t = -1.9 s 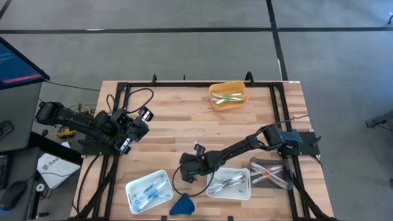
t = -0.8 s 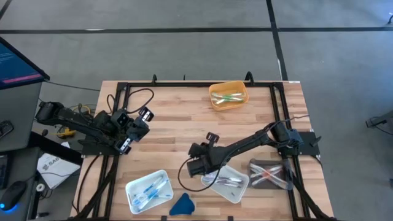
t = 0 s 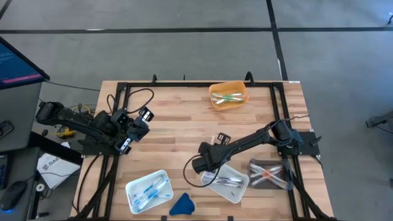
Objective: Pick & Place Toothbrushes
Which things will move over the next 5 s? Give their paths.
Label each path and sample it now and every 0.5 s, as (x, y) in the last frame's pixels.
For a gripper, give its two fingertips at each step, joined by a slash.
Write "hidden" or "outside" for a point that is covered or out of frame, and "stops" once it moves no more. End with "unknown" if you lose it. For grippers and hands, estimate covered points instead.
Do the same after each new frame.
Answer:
robot's right gripper: (217, 148)/(217, 148) (211, 169)/(211, 169) (210, 152)/(210, 152) (204, 147)/(204, 147) (208, 145)/(208, 145) (207, 147)/(207, 147) (206, 149)/(206, 149) (202, 152)/(202, 151) (206, 150)/(207, 149) (205, 154)/(206, 153) (213, 153)/(214, 153)

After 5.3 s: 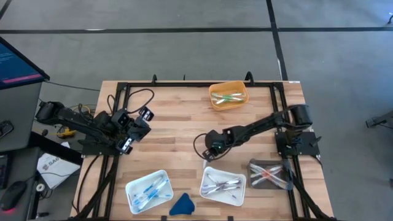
orange and white wrapped toothbrush: (207, 152) (201, 152) hidden (190, 158) stops
robot's right gripper: (211, 151)/(211, 151) (200, 146)/(200, 146) (193, 157)/(193, 157) (191, 160)/(192, 157) (190, 165)/(191, 156) (189, 163)/(191, 154) (190, 164)/(191, 156) (190, 163)/(191, 156) (187, 161)/(189, 155) (184, 160)/(186, 154) (184, 163)/(186, 157)

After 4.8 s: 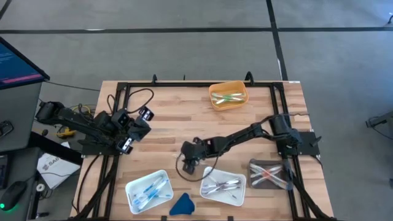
robot's right gripper: (183, 161)/(185, 155) (185, 164)/(187, 158) (185, 166)/(186, 158) (186, 167)/(187, 160) (190, 170)/(189, 163) (190, 171)/(188, 163) (191, 167)/(191, 162) (191, 165)/(191, 164) (192, 163)/(192, 162) (194, 158)/(194, 157) (194, 156)/(194, 155)

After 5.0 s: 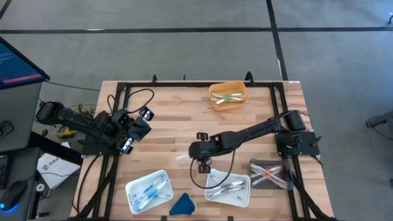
orange and white wrapped toothbrush: (194, 155) (200, 155) (210, 152) (237, 151) (262, 171) (266, 176) stops
robot's right gripper: (194, 156)/(194, 155) (199, 155)/(199, 155) (209, 152)/(209, 152) (237, 151)/(237, 150) (262, 169)/(262, 169) (273, 180)/(273, 180) (268, 177)/(268, 177) (268, 177)/(268, 176) (268, 178)/(268, 176) (267, 178)/(269, 174) (268, 168)/(271, 161)

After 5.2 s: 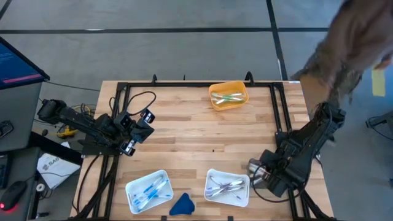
robot's left gripper: (154, 130)/(154, 130) (154, 130)/(154, 130) (154, 130)/(154, 130) (154, 131)/(154, 131) (154, 131)/(154, 131) (154, 131)/(154, 131) (154, 131)/(154, 131) (159, 128)/(159, 129) (171, 105)/(171, 105) (169, 117)/(169, 117) (167, 126)/(167, 127)
robot's right gripper: (270, 161)/(274, 155) (237, 164)/(239, 156) (220, 163)/(220, 154) (218, 153)/(217, 145) (231, 136)/(231, 128) (241, 129)/(240, 122) (249, 124)/(249, 118) (253, 124)/(253, 117) (249, 116)/(252, 109) stops

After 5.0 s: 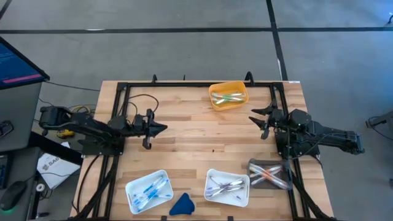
robot's left gripper: (167, 126)/(167, 127) (161, 125)/(161, 126) (156, 124)/(156, 124) (156, 125)/(156, 125) (156, 128)/(156, 129) stops

